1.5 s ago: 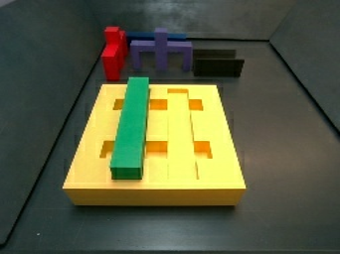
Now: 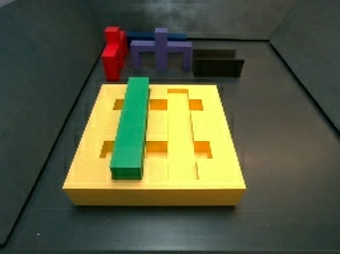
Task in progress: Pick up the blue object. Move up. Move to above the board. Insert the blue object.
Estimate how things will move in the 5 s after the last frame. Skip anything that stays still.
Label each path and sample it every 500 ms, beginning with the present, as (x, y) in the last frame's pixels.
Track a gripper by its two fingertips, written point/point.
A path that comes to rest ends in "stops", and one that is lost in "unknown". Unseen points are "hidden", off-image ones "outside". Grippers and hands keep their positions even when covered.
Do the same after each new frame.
robot gripper: outside outside (174, 6)/(193, 15) (174, 8)/(190, 18) (169, 14)/(179, 25) (160, 22)/(166, 33) (156, 28)/(159, 39) (154, 33)/(155, 44) (153, 35)/(154, 45) (152, 37)/(153, 45) (152, 39)/(152, 44)

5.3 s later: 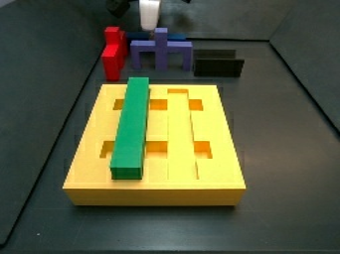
blue rectangular bar: (155, 40) (154, 34) (152, 7) hidden hidden hidden hidden hidden hidden hidden (164, 12)
robot gripper: (151, 39)/(151, 43) (152, 33)/(152, 37) (151, 6)/(151, 10) outside outside outside outside outside outside outside (144, 8)/(186, 8)

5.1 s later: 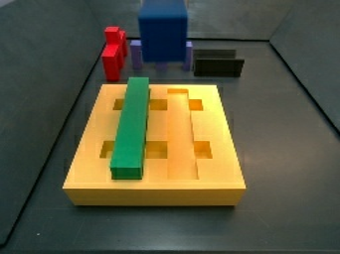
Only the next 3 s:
blue rectangular bar: (164, 12) (181, 62) (187, 94) (185, 117) (183, 124) (181, 129) (181, 130)
robot gripper: (144, 8)/(186, 8) (162, 59)/(199, 59) (168, 90)/(202, 89) (168, 111)/(199, 110) (167, 117)/(197, 116) (165, 121)/(195, 121) (165, 124)/(195, 124)

